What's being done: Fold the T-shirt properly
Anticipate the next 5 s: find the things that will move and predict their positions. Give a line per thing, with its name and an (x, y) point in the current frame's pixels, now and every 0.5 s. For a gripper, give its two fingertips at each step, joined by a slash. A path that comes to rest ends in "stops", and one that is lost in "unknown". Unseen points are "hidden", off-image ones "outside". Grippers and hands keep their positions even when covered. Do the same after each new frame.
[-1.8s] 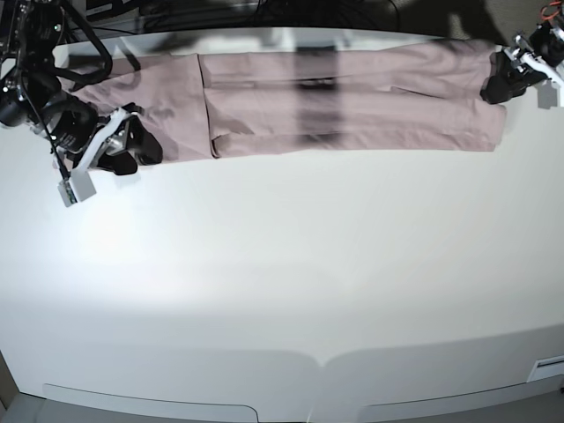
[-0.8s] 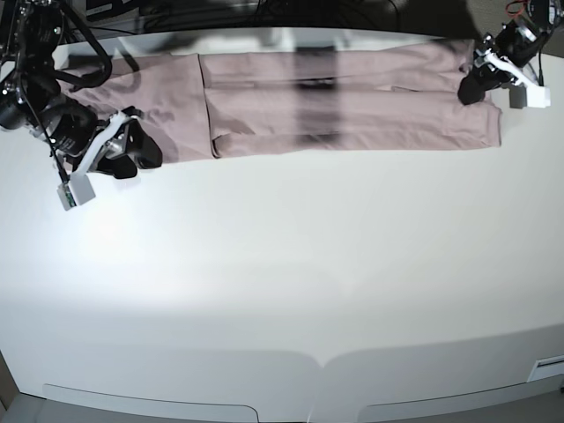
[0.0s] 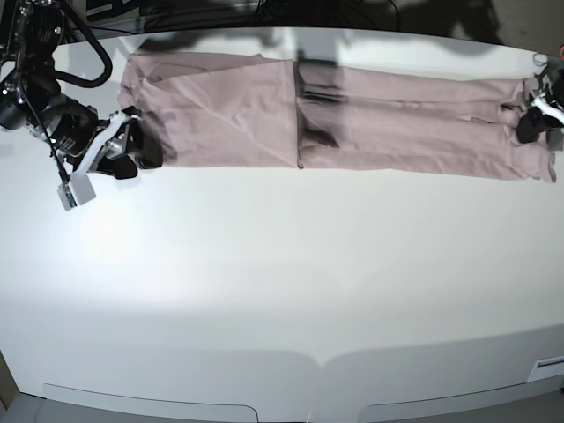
pink T-shirt: (330, 117) (293, 115) (269, 119) (263, 120) (262, 123) (262, 123) (262, 123) (262, 123) (262, 123) (257, 121) (249, 119)
robot's left gripper: (516, 139)/(514, 139) (378, 113)/(376, 112) (332, 135)/(330, 134) (302, 138)/(287, 132) (289, 164)/(255, 144) (414, 191)/(378, 179) (432, 178)/(398, 167) (433, 177)/(398, 166) (433, 177)/(398, 166) (433, 177)/(398, 166) (431, 171)/(397, 160)
robot's right gripper: (162, 165)/(141, 180) (162, 167)/(141, 182) (162, 167)/(141, 182) (162, 167)/(141, 182) (162, 166)/(141, 181) (105, 150)/(85, 161) (82, 120)/(69, 120) (99, 121)/(87, 118) (140, 114)/(129, 114) (153, 111)/(145, 111) (127, 113)/(126, 113)

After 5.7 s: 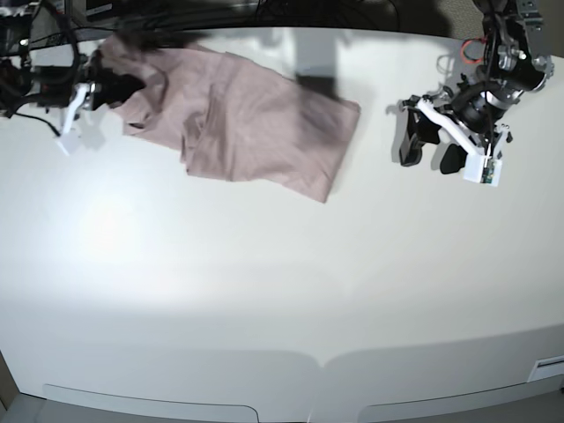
pink T-shirt: (236, 116) (260, 128) (275, 136) (271, 141) (270, 148) (277, 148) (285, 148) (293, 148) (320, 143) (320, 143) (314, 144)
robot's left gripper: (431, 168)/(397, 157) (429, 171)/(396, 159) (361, 163)/(361, 163) (377, 159)/(377, 159) (334, 128)/(334, 128) (317, 121)/(316, 121) (317, 121)/(316, 120) (324, 119)/(324, 119) (416, 168)/(416, 168) (384, 140)/(384, 140) (368, 125)/(367, 125)
robot's right gripper: (143, 104)/(142, 104) (183, 123)/(182, 124) (176, 127)/(175, 127) (164, 137)/(163, 138) (184, 174)/(183, 175) (288, 189)/(286, 189) (344, 172)/(323, 186) (383, 170)/(363, 190) (353, 183)/(332, 204) (266, 213)/(265, 213) (280, 206)/(279, 206)

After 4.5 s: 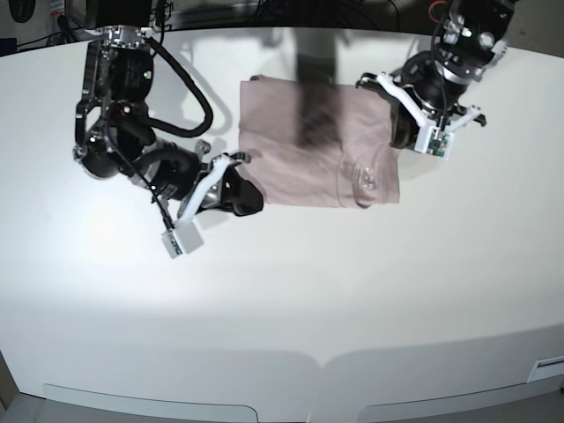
pink T-shirt: (320, 143) (314, 144) (308, 146) (308, 141) (317, 136) (325, 137) stops
robot's left gripper: (384, 140)/(384, 140) (368, 125)/(367, 125) (369, 165)/(369, 165) (355, 204)/(355, 204) (363, 210)/(363, 210) (384, 134)/(384, 134) (392, 46)/(392, 46) outside outside outside (364, 13)/(363, 13)
robot's right gripper: (266, 213)/(265, 213) (280, 206)/(279, 206) (232, 161)/(231, 162) (242, 110)/(241, 110) (278, 91)/(278, 91) (208, 127)/(208, 128) (103, 71)/(102, 71) outside outside outside outside

